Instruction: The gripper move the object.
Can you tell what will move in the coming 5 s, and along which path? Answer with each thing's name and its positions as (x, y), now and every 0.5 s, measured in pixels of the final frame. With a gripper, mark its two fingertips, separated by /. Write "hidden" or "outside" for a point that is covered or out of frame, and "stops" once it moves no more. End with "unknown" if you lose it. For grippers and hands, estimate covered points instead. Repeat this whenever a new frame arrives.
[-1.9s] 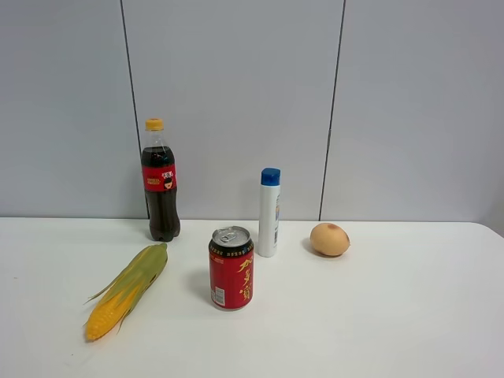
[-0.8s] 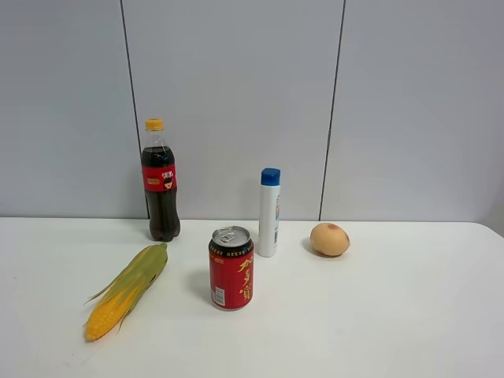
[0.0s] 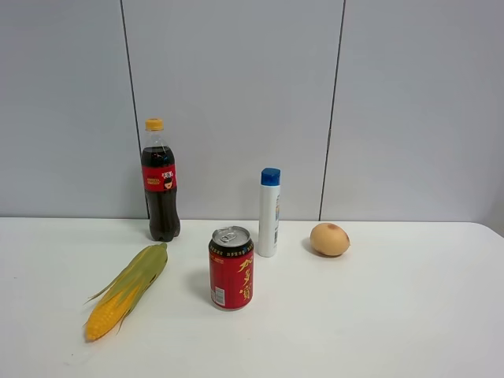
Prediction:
black robot gripper: outside outside outside (466, 173)/(497, 166) (391, 212)/(416, 211) (356, 223)/(375, 223) (334, 231)/(349, 234) (327, 237)/(341, 243) (320, 242)/(334, 249) (314, 241)/(328, 248) (313, 245)/(328, 251)

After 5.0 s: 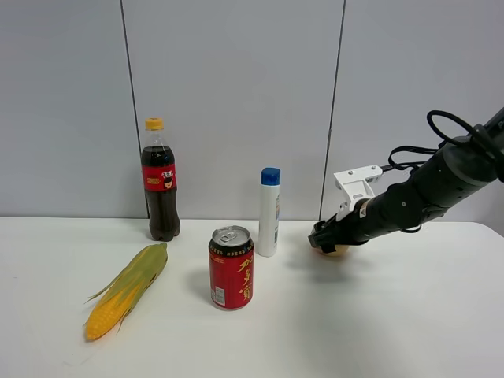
round tan fruit: (331, 239) (339, 234) (346, 214) (298, 184) (244, 147) (210, 168) (199, 200) (203, 217) (205, 227) (207, 237) (210, 247)
black robot gripper: (313, 245)/(328, 251) (320, 237)/(342, 240) (323, 207)/(347, 214) (272, 172)/(297, 184) (215, 132)/(243, 147) (180, 153)/(209, 168) (168, 187)/(197, 200) (170, 205)/(202, 216) (172, 217)/(204, 226) (179, 228)/(211, 228) (203, 213)/(238, 196)

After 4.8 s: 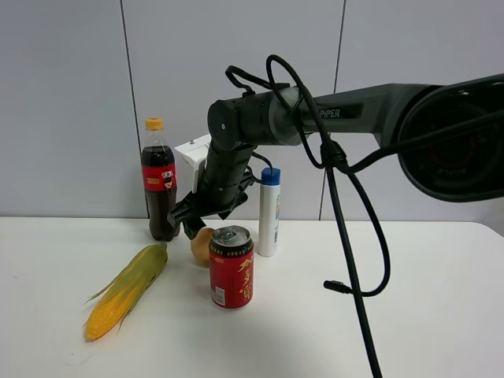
black robot gripper: (190, 236)/(224, 218) (231, 165)/(269, 149) (273, 94)/(314, 79) (314, 23)/(360, 10) (435, 17)/(489, 4) outside outside outside outside outside outside

